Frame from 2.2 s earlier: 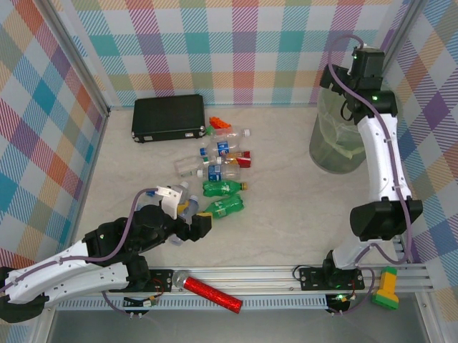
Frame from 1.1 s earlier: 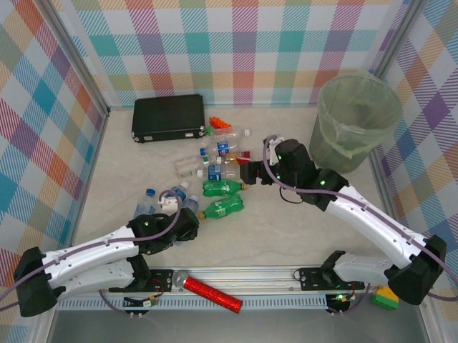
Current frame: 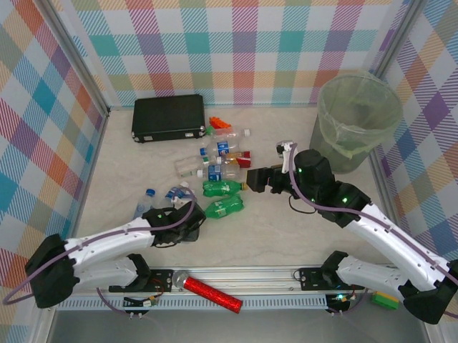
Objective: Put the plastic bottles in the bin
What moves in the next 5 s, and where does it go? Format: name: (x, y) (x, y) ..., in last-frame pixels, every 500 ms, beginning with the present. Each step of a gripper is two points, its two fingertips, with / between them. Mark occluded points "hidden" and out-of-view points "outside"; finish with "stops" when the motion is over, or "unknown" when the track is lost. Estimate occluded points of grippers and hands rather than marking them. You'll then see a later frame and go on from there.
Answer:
clear unlabeled bottle: (184, 212) (200, 200) (217, 189) (220, 190) (221, 191) (223, 185) (249, 156) (310, 109) hidden hidden hidden
robot's left gripper: (180, 228)/(193, 229) (184, 210)/(197, 213) (209, 202)/(221, 208) (213, 203)/(224, 210) (214, 203)/(225, 210) (215, 199)/(226, 206) (210, 182)/(234, 197) (192, 183)/(215, 196) (189, 188)/(212, 200) (184, 190)/(206, 202) (183, 191)/(206, 203)
robot's right gripper: (248, 173)/(270, 168) (236, 173)/(253, 170) (225, 171)/(236, 170) (224, 168)/(233, 167) (225, 164)/(235, 164) (228, 159)/(233, 159) (257, 126)/(263, 127) (325, 85)/(336, 87) (373, 60)/(386, 62) (397, 83)/(409, 87) (391, 82)/(414, 90)

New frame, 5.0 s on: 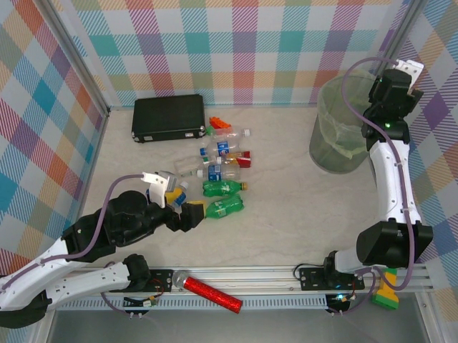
green bottle with yellow cap: (223, 207) (223, 207) (223, 207) (223, 207) (224, 208) (225, 208) (227, 212) (231, 219) (233, 221) (234, 218) (240, 203)
robot's left gripper: (183, 191)/(206, 203) (181, 190)/(206, 199) (169, 194)/(197, 195) (155, 206)/(183, 202) (182, 211)/(208, 213) (204, 205)/(227, 213) (213, 215)/(229, 222) (217, 224)/(232, 233) (216, 229)/(230, 238) (218, 237)/(224, 241) (225, 223)/(231, 227)
robot's right gripper: (391, 82)/(413, 90) (371, 79)/(403, 93) (309, 119)/(337, 125) (289, 147)/(314, 150) (269, 162)/(291, 162) (266, 163)/(287, 164) (263, 164)/(283, 165) (263, 165)/(284, 166) (263, 165)/(284, 166) (264, 165)/(284, 167) (259, 165)/(277, 169)

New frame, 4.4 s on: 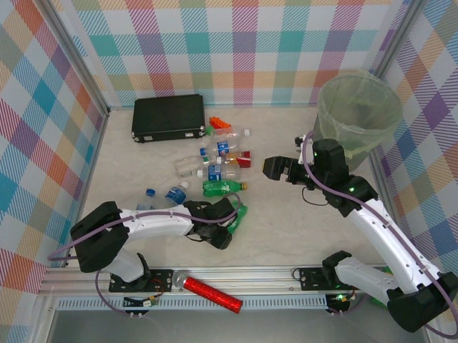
green bottle with yellow cap: (233, 221) (239, 206) (245, 192) (251, 177) (261, 161) (271, 145) (299, 126) (331, 106) (342, 103) (342, 119) hidden
robot's left gripper: (217, 237)/(225, 242) (221, 229)/(227, 232) (236, 203)/(242, 208) (241, 198)/(247, 203) (241, 196)/(252, 204) (228, 186)/(251, 201) (216, 193)/(239, 207) (217, 195)/(238, 209) (210, 195)/(231, 207) (205, 194)/(229, 205) (185, 193)/(211, 195)
robot's right gripper: (264, 165)/(284, 167) (261, 165)/(280, 168) (252, 163)/(265, 169) (248, 164)/(256, 169) (250, 165)/(257, 169) (264, 138)/(274, 141) (318, 90)/(334, 96) (345, 71)/(364, 76) (338, 78)/(362, 86) (329, 80)/(357, 90) (287, 107)/(315, 112)

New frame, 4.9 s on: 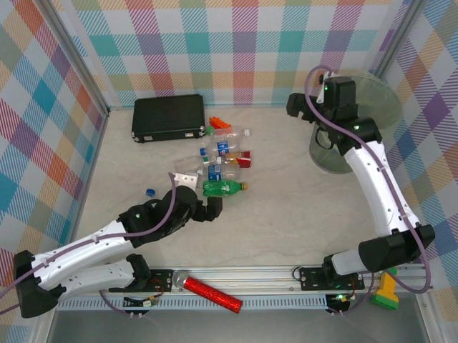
blue-label bottle with white cap: hidden hidden hidden hidden hidden (177, 191) (193, 187) (203, 184) (211, 181) (218, 179) (235, 167)
robot's left gripper: (191, 194)/(217, 198) (160, 198)/(187, 193) (158, 199)/(183, 194) (170, 204)/(194, 199) (171, 212)/(191, 206) (174, 207)/(188, 202) (188, 198)/(202, 199) (205, 190)/(219, 196) (207, 190)/(221, 195) (211, 190)/(225, 196) (201, 184)/(225, 194)
robot's right gripper: (295, 101)/(324, 106) (260, 133)/(288, 133) (263, 136)/(289, 135) (261, 138)/(287, 138) (260, 139)/(286, 139) (256, 144)/(280, 143) (238, 148)/(253, 149) (219, 153)/(227, 155) (216, 156)/(224, 158) (216, 159)/(221, 160) (238, 144)/(244, 145)

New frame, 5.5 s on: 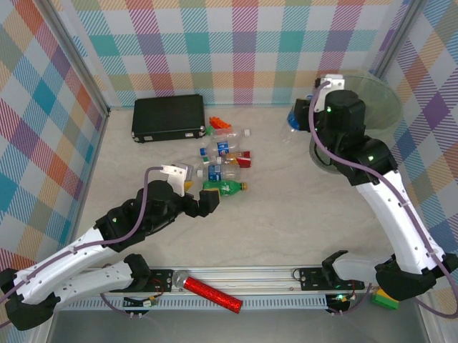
blue-label bottle with white cap: (296, 118) hidden hidden (343, 115) hidden hidden hidden (339, 117) stops
robot's left gripper: (193, 182)/(217, 190) (191, 185)/(215, 192) (186, 185)/(210, 192) (183, 187)/(208, 194) (181, 187)/(207, 192) (163, 193)/(191, 189) (130, 211)/(155, 196) (126, 222)/(146, 203) (141, 220)/(160, 202) (148, 224)/(165, 210) (150, 220)/(162, 210)
robot's right gripper: (302, 100)/(312, 100) (348, 68)/(360, 69) (356, 68)/(366, 69) (353, 71)/(378, 75) (340, 71)/(372, 77) (298, 109)/(329, 111) (285, 126)/(315, 128) (276, 132)/(304, 133) (276, 135)/(304, 136) (275, 134)/(302, 136) (274, 136)/(301, 138)

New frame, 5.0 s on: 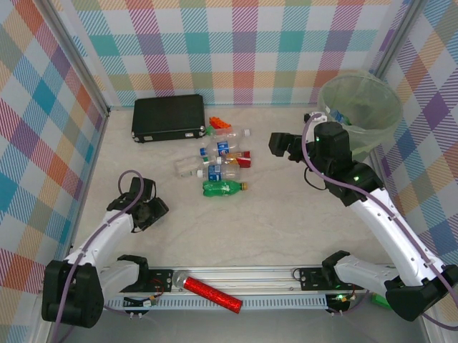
pale blue bottle with blue cap: hidden (176, 183) (217, 180) (222, 177) (225, 176) (232, 171) (267, 145) (305, 119) hidden hidden (347, 106)
robot's left gripper: (150, 219)/(162, 210) (171, 198)/(185, 194) (208, 190)/(223, 195) (216, 188)/(231, 194) (216, 188)/(231, 195) (209, 185)/(234, 195) (193, 179)/(218, 189) (189, 183)/(214, 192) (184, 185)/(209, 193) (178, 187)/(203, 194) (175, 188)/(200, 196)
robot's right gripper: (274, 136)/(301, 138) (259, 140)/(278, 141) (240, 144)/(248, 146) (227, 152)/(234, 153) (223, 153)/(230, 153) (227, 153)/(233, 153) (276, 115)/(283, 115) (336, 79)/(346, 80) (367, 70)/(377, 72) (368, 73)/(377, 75) (360, 66)/(384, 74)

